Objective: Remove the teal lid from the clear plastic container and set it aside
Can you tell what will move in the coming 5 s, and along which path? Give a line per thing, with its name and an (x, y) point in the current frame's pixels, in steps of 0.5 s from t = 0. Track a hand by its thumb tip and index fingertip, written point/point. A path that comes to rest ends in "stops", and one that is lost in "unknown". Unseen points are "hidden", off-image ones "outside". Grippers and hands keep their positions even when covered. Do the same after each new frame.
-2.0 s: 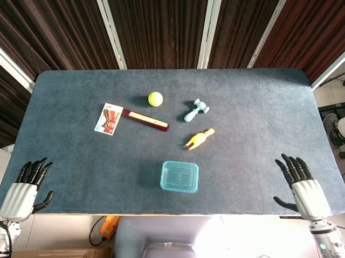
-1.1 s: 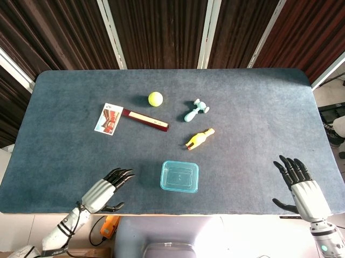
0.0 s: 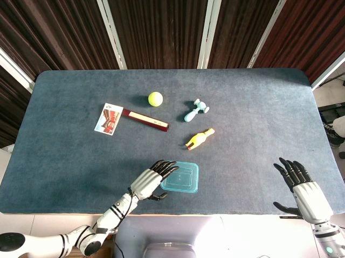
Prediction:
teal plastic lid: (180, 176) (180, 176) (181, 174) (176, 175) (168, 172) (164, 173) (165, 175) stops
clear plastic container: (180, 177) (180, 177) (181, 175) (176, 175) (168, 173) (164, 174) (165, 176) stops
left robot hand: (167, 193)/(179, 167) (171, 191)/(185, 164) (171, 189)/(184, 162) (166, 189)/(180, 161) (159, 188)/(171, 158) (156, 189)/(167, 159) (156, 191)/(168, 161) stops
right robot hand: (274, 203)/(273, 164) (276, 203)/(277, 164) (275, 204)/(275, 165) (264, 202)/(260, 164) (237, 195)/(228, 169) (209, 191)/(199, 176) (195, 190)/(186, 179) (188, 191)/(180, 182) (184, 191)/(177, 183) (181, 193)/(175, 184) (179, 193)/(173, 184)

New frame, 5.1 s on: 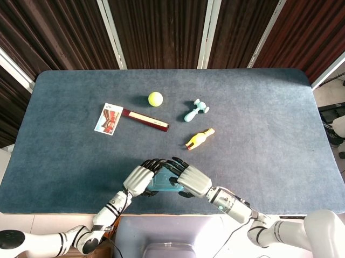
teal plastic lid: (166, 176) (166, 176) (167, 176) (165, 177) (165, 178) (167, 178) (168, 176) (168, 173) (170, 169) (186, 160) (208, 156)
left robot hand: (158, 191)/(166, 162) (159, 191)/(166, 163) (159, 191)/(166, 163) (157, 194)/(168, 164) (158, 195)/(168, 165) (160, 195)/(169, 165) (160, 193)/(170, 164) (158, 190)/(168, 163) (153, 187)/(162, 160) (138, 179)/(145, 151) (119, 171)/(123, 142)
right robot hand: (179, 192)/(172, 184) (179, 192)/(172, 183) (178, 191)/(172, 182) (180, 189)/(171, 178) (180, 188)/(172, 179) (181, 187)/(173, 178) (183, 186)/(174, 177) (183, 184)/(175, 175) (185, 181)/(178, 172) (201, 173)/(194, 164) (220, 169)/(212, 156)

